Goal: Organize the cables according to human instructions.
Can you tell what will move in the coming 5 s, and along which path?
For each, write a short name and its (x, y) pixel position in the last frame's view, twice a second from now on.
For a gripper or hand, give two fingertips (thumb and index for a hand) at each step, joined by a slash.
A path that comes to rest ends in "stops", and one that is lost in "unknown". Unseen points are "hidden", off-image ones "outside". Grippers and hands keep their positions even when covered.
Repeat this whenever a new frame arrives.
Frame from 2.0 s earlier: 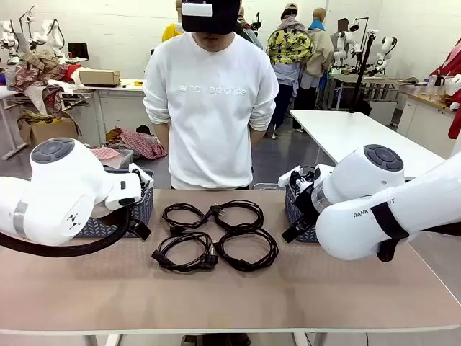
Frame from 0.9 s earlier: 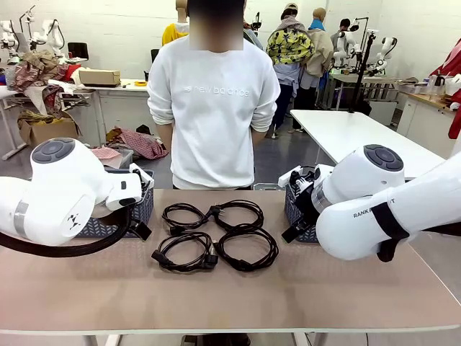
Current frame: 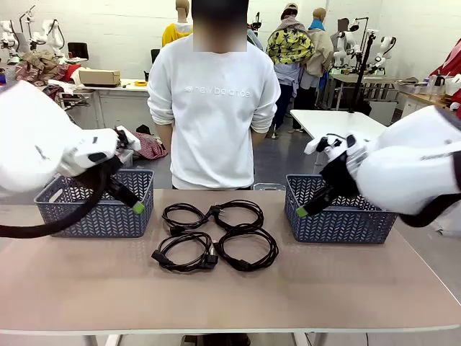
hand on the left: outside outside outside outside outside (189, 195)/(184, 202) (184, 184)/(180, 190) (157, 153)/(150, 162) (124, 161)/(115, 180) (125, 164)/(115, 183) (124, 167)/(115, 185)
robot's left gripper: (140, 210)/(122, 196) (119, 194)/(106, 184) (109, 187)/(100, 177) (113, 185)/(103, 175) stops
robot's right gripper: (317, 198)/(300, 213) (333, 192)/(322, 207) (338, 185)/(330, 197) (341, 179)/(332, 188) stops

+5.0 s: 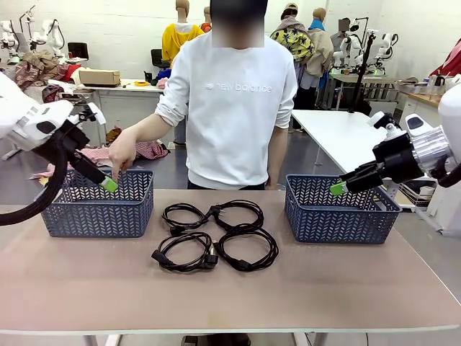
robot's left gripper: (114, 188)/(105, 177) (140, 214)/(139, 196) (168, 256)/(173, 232) (175, 273)/(180, 248) (176, 274)/(180, 249) (175, 273)/(179, 249) (174, 272)/(179, 249) (177, 278)/(182, 254) (180, 282)/(185, 264) (182, 275)/(184, 269) (182, 274)/(183, 270)

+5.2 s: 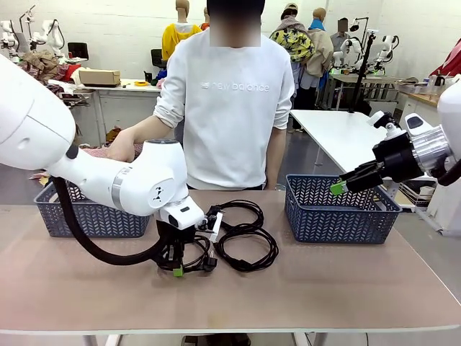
coiled black power cable: (184, 254) (185, 219) (161, 180) (133, 169) (124, 172) (117, 174) (115, 182) (112, 205) (112, 210) stops
hand on the left: (122, 163)/(114, 180) outside (180, 187)/(175, 195) (182, 191)/(178, 199) stops
robot's left gripper: (180, 273)/(181, 269) (181, 238)/(182, 234) (156, 198)/(157, 194) (130, 186)/(131, 183) (122, 189)/(122, 185) (117, 188)/(117, 185) (115, 189)/(114, 184) (115, 191)/(112, 178) stops

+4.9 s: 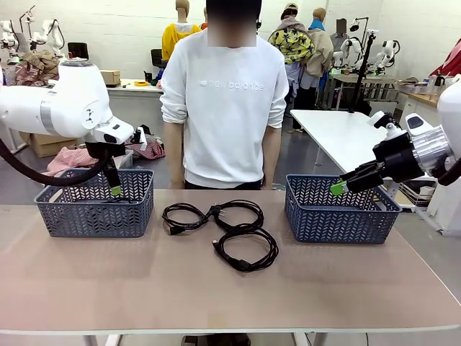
hand on the left: (182, 191)/(178, 199) (182, 191)/(178, 199) (183, 191)/(179, 199) (182, 191)/(178, 199) (183, 190)/(179, 198) (186, 159)/(184, 166) (133, 152)/(123, 164) (129, 155)/(119, 172) stops
hand on the right: (261, 192)/(264, 200) (262, 192)/(265, 200) (263, 192)/(266, 200) (263, 192)/(266, 200) (265, 192)/(268, 200) (268, 192)/(271, 200) (272, 192)/(275, 200) (272, 192)/(275, 200) (269, 192)/(273, 200) (266, 192)/(269, 200) (264, 192)/(267, 200)
robot's left gripper: (117, 193)/(112, 176) (122, 194)/(117, 177) (132, 202)/(125, 185) (135, 228)/(132, 207) (135, 243)/(134, 220) (135, 241)/(135, 218) (135, 241)/(135, 218) (135, 241)/(135, 218) (135, 241)/(135, 218) (151, 230)/(151, 208) (176, 217)/(175, 198)

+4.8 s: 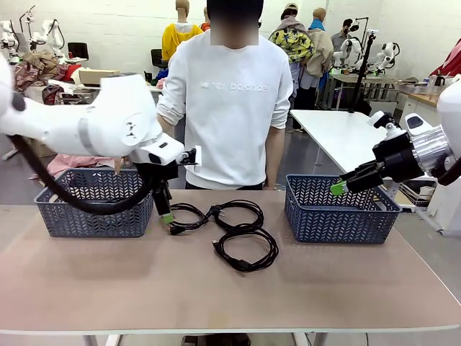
hand on the left: (127, 158)/(117, 174) (127, 158)/(118, 174) (128, 159)/(118, 174) (126, 159)/(117, 174) (127, 159)/(119, 174) (129, 159)/(123, 174) (131, 159)/(125, 174) stops
robot's left gripper: (170, 220)/(170, 200) (178, 215)/(177, 197) (179, 215)/(178, 197) (183, 218)/(182, 200) (190, 225)/(188, 207) (200, 229)/(194, 213) (203, 234)/(194, 218) (204, 235)/(195, 221) (202, 233)/(197, 224) (201, 229)/(199, 226) (200, 225)/(198, 223)

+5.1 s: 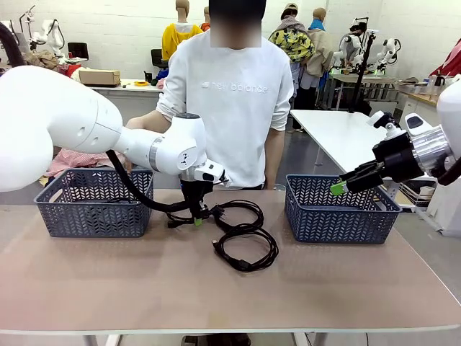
coiled black power cable: (192, 212) (189, 190) (193, 173) (143, 167) (114, 173) (102, 180) (102, 191) (104, 205) stops
hand on the left: (133, 159)/(129, 174) outside (184, 187)/(179, 195) (184, 191)/(180, 199) stops
robot's left gripper: (199, 224)/(197, 222) (196, 202)/(195, 199) (195, 182)/(195, 179) (138, 175)/(139, 172) (112, 183)/(113, 180) (99, 192)/(100, 189) (103, 191)/(103, 188) (104, 193)/(104, 183) stops

